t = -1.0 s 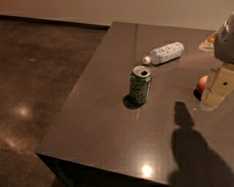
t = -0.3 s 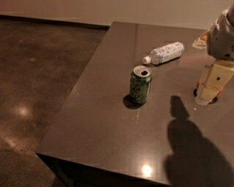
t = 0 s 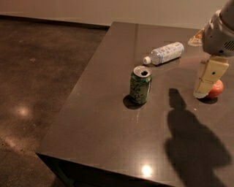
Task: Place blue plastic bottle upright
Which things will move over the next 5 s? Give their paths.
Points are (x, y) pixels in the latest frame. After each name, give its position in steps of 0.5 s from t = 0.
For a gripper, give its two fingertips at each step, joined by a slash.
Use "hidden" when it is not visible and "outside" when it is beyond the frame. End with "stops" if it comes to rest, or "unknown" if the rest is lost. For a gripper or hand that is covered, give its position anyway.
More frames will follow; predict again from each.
robot gripper: (189, 43)/(199, 96) (184, 39)/(197, 85) (177, 37)/(193, 78) (170, 36)/(186, 73) (162, 35)/(179, 69) (155, 38)/(175, 70) (149, 40)/(174, 69) (144, 41)/(173, 67) (142, 43)/(173, 66) (147, 46)/(169, 64) (152, 49)/(164, 61)

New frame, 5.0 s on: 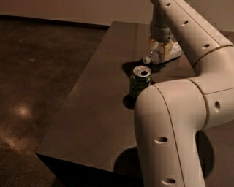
clear plastic water bottle: (165, 53) (164, 52) (161, 51) (156, 53) (149, 53) (148, 49) (147, 47) (146, 46) (146, 49) (144, 50) (144, 51)
robot gripper: (152, 49)/(164, 61) (151, 47)/(163, 60) (148, 46)/(158, 59) (146, 43)/(153, 59) (141, 39)/(146, 57) (142, 37)/(143, 52) (143, 35)/(142, 49) (144, 36)/(143, 48) (145, 38)/(144, 50) (144, 39)/(143, 52) (144, 39)/(142, 52)

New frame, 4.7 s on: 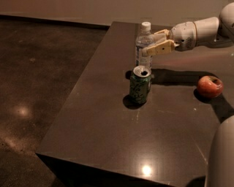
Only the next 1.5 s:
robot gripper: (144, 39)/(143, 52) (143, 39)/(142, 52) (145, 37)/(144, 54) (147, 34)/(146, 56)

